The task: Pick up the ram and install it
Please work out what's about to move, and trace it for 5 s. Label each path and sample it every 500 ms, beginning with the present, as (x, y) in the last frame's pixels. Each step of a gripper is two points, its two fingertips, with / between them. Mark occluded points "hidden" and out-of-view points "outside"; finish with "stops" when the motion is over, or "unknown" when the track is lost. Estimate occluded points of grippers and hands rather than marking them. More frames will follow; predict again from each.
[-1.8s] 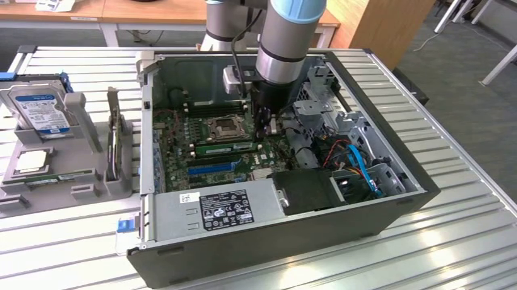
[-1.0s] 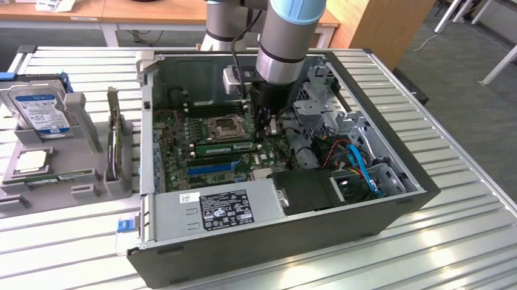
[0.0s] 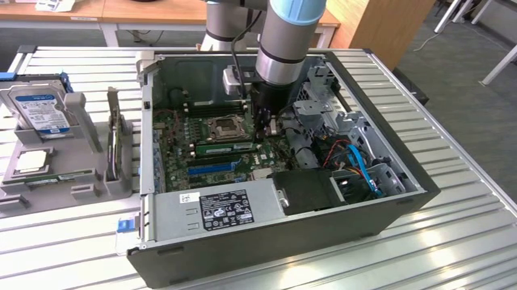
black gripper: (256, 142)/(261, 141) (256, 142)/(261, 141) (256, 141)/(261, 140) (257, 139)/(262, 138) (257, 137)/(262, 136) (258, 135)/(263, 134) (257, 135)/(262, 134) (254, 135)/(259, 134) (248, 135)/(252, 135) (240, 136)/(245, 135) (233, 137)/(237, 136)

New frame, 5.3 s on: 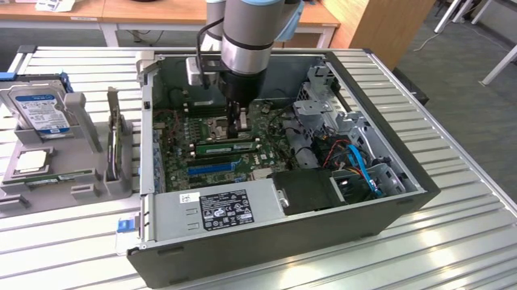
black gripper: (229, 138)/(234, 137) (226, 138)/(231, 137) (222, 138)/(226, 137) (218, 139)/(222, 138) (215, 139)/(220, 139) stops

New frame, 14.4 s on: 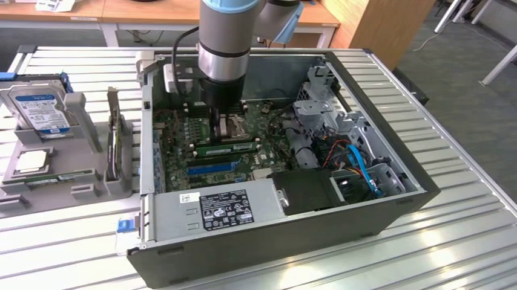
black gripper: (213, 143)/(218, 142) (213, 140)/(218, 139) (213, 138)/(218, 137) (213, 135)/(218, 134) (213, 133)/(219, 132) (213, 130)/(221, 129) (212, 127)/(223, 125) (212, 124)/(224, 122) (212, 121)/(225, 118) (212, 119)/(226, 113) (212, 116)/(226, 109)

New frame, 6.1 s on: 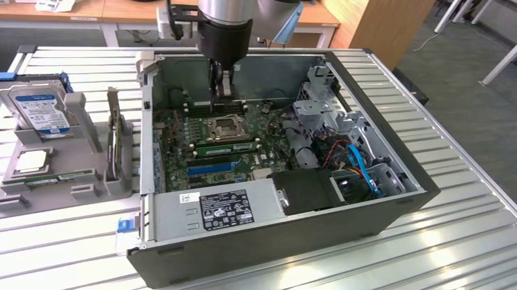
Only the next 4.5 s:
black gripper: (212, 111)/(228, 102) (212, 110)/(228, 101) (212, 109)/(229, 99) (213, 109)/(230, 99) (214, 109)/(232, 98) (217, 109)/(234, 98) (219, 109)/(237, 97) (222, 109)/(240, 97) (224, 109)/(243, 97) (226, 109)/(245, 97)

